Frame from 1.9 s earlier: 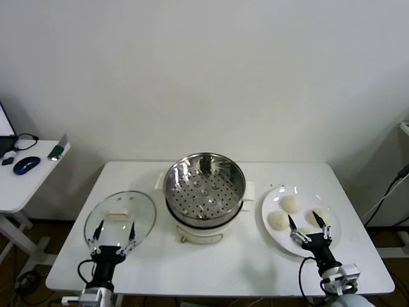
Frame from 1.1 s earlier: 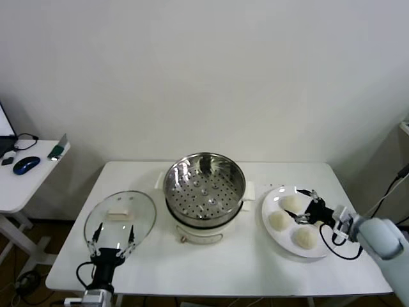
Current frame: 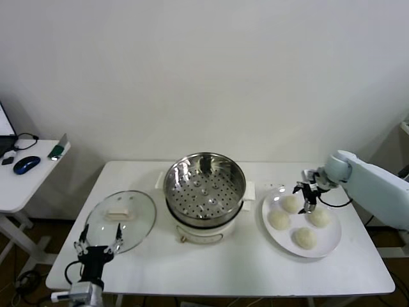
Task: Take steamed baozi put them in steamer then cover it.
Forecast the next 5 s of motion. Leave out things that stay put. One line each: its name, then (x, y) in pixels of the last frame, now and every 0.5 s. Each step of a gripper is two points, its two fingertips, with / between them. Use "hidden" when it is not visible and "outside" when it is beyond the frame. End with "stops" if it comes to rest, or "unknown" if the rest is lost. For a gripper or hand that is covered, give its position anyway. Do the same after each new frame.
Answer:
white baozi: (291, 204) (290, 204) (289, 203) (288, 199) (269, 165) (235, 157) (210, 161) (205, 174) stops
robot's left gripper: (89, 222)/(120, 221) (88, 222)/(119, 221) (87, 224)/(118, 222) (86, 226)/(117, 224) (87, 228)/(118, 226) (86, 231)/(117, 229) (87, 227)/(118, 227) (88, 229)/(118, 228) stops
robot's right gripper: (295, 195)/(300, 215) (293, 197)/(299, 216) (293, 197)/(299, 213) (287, 187)/(294, 202) (261, 152)/(274, 166) (217, 148)/(235, 155) (200, 164)/(219, 165) (197, 175)/(216, 174) (198, 169)/(221, 168) (229, 148)/(250, 160) (279, 172)/(289, 195)

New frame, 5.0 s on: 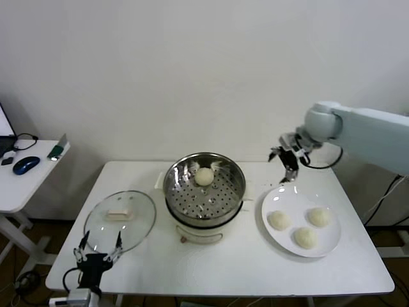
white baozi: (279, 220) (279, 220) (279, 220) (279, 219) (279, 216) (275, 178) (235, 153) (214, 163) (199, 180) (187, 194) (187, 194)
robot's left gripper: (90, 229)/(120, 229) (86, 234)/(117, 233) (86, 236)/(117, 236) (86, 237)/(117, 236) (87, 237)/(118, 237) (92, 237)/(123, 237) (102, 230)/(132, 231) stops
robot's right gripper: (279, 172)/(289, 195) (291, 203)/(298, 225) (285, 210)/(291, 232) (279, 211)/(284, 231) (281, 209)/(285, 226) (274, 165)/(278, 181) (229, 144)/(231, 161) (197, 166)/(200, 182) (189, 184)/(193, 201) (191, 184)/(195, 204) (222, 164)/(228, 185)

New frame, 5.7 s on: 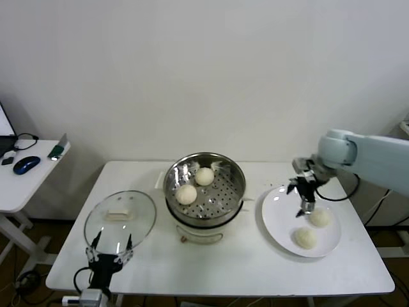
white baozi: (306, 238) (306, 238) (306, 238) (305, 236) (301, 224) (281, 189) (239, 168) (212, 195) (208, 209) stops
robot's left gripper: (102, 230)/(132, 232) (105, 233)/(134, 236) (105, 234)/(134, 237) (105, 235)/(133, 238) (105, 235)/(134, 238) (106, 235)/(135, 239) (104, 235)/(134, 237) (99, 238)/(129, 240) (100, 239)/(129, 242) (100, 239)/(129, 241) (102, 236)/(131, 239)
robot's right gripper: (296, 201)/(304, 224) (309, 223)/(319, 247) (306, 227)/(316, 250) (304, 229)/(313, 249) (299, 217)/(309, 234) (274, 173)/(292, 186) (226, 170)/(247, 175) (202, 200)/(223, 199) (200, 214)/(223, 211) (199, 202)/(224, 200) (227, 166)/(247, 181)

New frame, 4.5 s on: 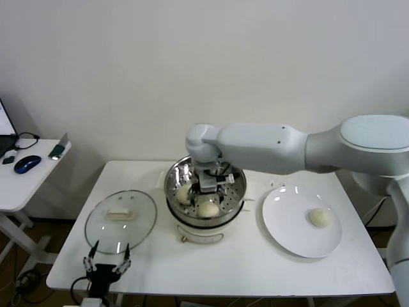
white baozi: (320, 217) (320, 217) (319, 217) (319, 217) (318, 218) (317, 214) (311, 203) (278, 161) (236, 155) (223, 177) (226, 187)
robot's left gripper: (100, 239)/(129, 241) (102, 236)/(131, 239) (102, 237)/(131, 240) (101, 239)/(131, 242) (101, 242)/(130, 245) (100, 243)/(129, 246) (103, 242)/(133, 245) (109, 243)/(138, 247) stops
robot's right gripper: (199, 202)/(224, 200) (227, 166)/(247, 181) (288, 175)/(297, 197) (315, 202)/(323, 223) (320, 207)/(327, 228) (320, 211)/(327, 229) (313, 196)/(317, 212) (276, 152)/(278, 168) (236, 150)/(238, 167) (226, 172)/(229, 189) (230, 182)/(233, 199)

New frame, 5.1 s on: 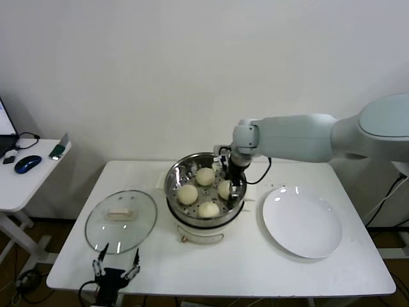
robot's left gripper: (110, 241)/(139, 246) (111, 241)/(140, 245) (106, 233)/(135, 237) (100, 223)/(130, 227) (96, 216)/(126, 221) (101, 205)/(122, 219) (114, 204)/(122, 220) (117, 200)/(121, 215) (116, 193)/(119, 208) (121, 195)/(122, 202) (119, 198)/(119, 200)
robot's right gripper: (230, 181)/(233, 200) (229, 172)/(232, 193) (231, 152)/(231, 174) (247, 147)/(237, 168) (268, 148)/(251, 164) (298, 171)/(276, 178) (313, 202)/(291, 206) (319, 217)/(295, 220) (317, 221)/(294, 225) (312, 225)/(289, 229) (312, 225)/(289, 229)

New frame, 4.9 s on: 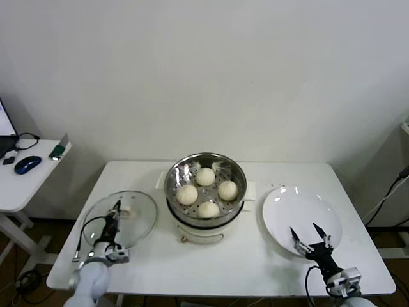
glass lid with white handle: (120, 220) (105, 208) (101, 193) (146, 180) (188, 178) (206, 182) stops
robot's left gripper: (121, 199)/(121, 200) (101, 188)/(101, 190) (90, 167)/(91, 168) (143, 153)/(144, 155) (185, 151)/(186, 153) (205, 155)/(205, 157) (207, 159)/(207, 161) (206, 159)/(206, 161) (205, 161)/(205, 163) (204, 159)/(205, 165) (194, 155)/(198, 173)
robot's right gripper: (311, 225)/(289, 230) (312, 221)/(290, 226) (310, 213)/(288, 219) (306, 204)/(284, 211) (308, 202)/(286, 208) stops

